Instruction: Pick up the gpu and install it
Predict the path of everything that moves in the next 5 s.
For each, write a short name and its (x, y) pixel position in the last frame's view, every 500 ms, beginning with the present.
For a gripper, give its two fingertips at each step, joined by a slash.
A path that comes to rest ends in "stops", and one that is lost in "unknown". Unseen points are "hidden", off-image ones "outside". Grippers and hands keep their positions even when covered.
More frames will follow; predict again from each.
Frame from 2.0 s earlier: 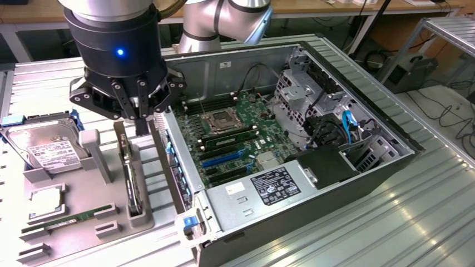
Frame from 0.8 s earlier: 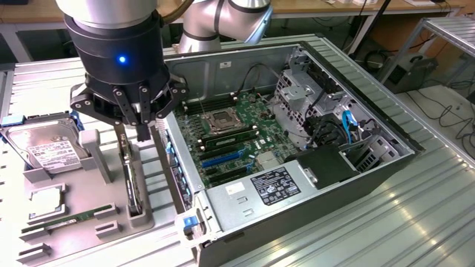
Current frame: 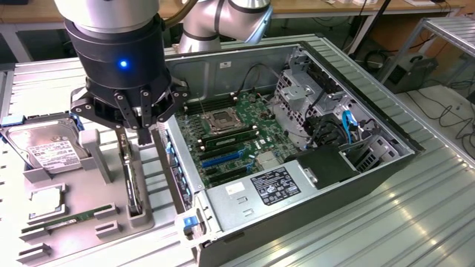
gripper: (147, 139)/(146, 139) (147, 142)/(147, 142) (148, 144)/(147, 144) (149, 146)/(148, 146) (149, 148)/(149, 148) (150, 150)/(149, 150) (150, 152)/(150, 152) (151, 154)/(151, 155) (152, 156)/(151, 157) (152, 159)/(152, 159) (153, 162)/(153, 162)

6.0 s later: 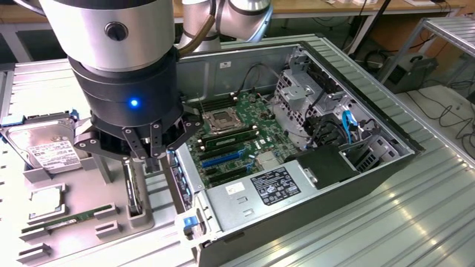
gripper: (155, 167)/(154, 167) (155, 169)/(155, 169) (156, 172)/(156, 172) (157, 174)/(156, 174) (158, 176)/(157, 176) (158, 179)/(158, 179) (159, 181)/(159, 181) (160, 184)/(159, 184) (161, 187)/(160, 187) (162, 190)/(161, 190) (163, 196)/(163, 196)

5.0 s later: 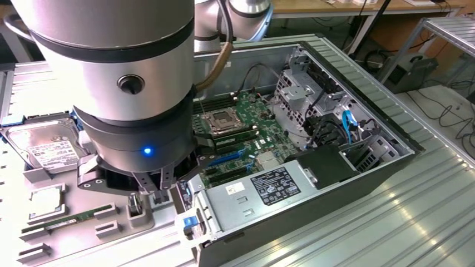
gripper: (163, 196)/(163, 196) (164, 199)/(164, 199) (165, 202)/(165, 202) (166, 205)/(165, 205) (167, 208)/(166, 208) (168, 210)/(167, 210) (168, 213)/(168, 213) (169, 216)/(169, 216) (170, 218)/(170, 219) (171, 221)/(170, 221) (172, 224)/(171, 224)

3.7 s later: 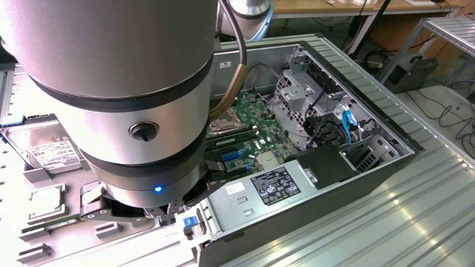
gripper: (170, 217)/(169, 217) (170, 220)/(170, 220) (171, 222)/(171, 222) (172, 225)/(172, 226) (173, 228)/(172, 229) (174, 231)/(173, 231) (173, 230)/(173, 230) (170, 218)/(169, 218) (164, 200)/(163, 200) (159, 184)/(158, 184) (154, 170)/(154, 170)

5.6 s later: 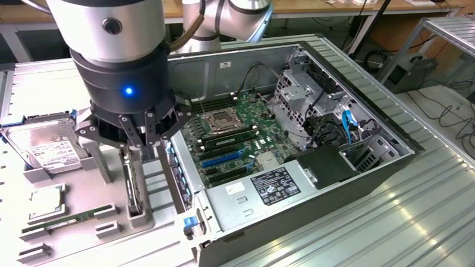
gripper: (150, 155)/(150, 155) (150, 154)/(149, 154) (150, 154)/(149, 154) (150, 154)/(149, 154) (155, 153)/(145, 155) (161, 151)/(137, 156) (161, 151)/(137, 156) (161, 152)/(136, 157) (159, 153)/(135, 158) (157, 154)/(132, 160) (155, 156)/(130, 161)

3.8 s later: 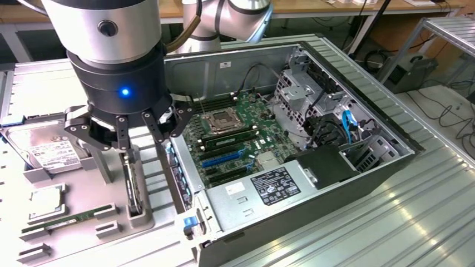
gripper: (159, 153)/(135, 158) (157, 154)/(133, 159) (155, 155)/(131, 160) (154, 156)/(129, 162) (153, 157)/(129, 163) (152, 158)/(128, 164) stops

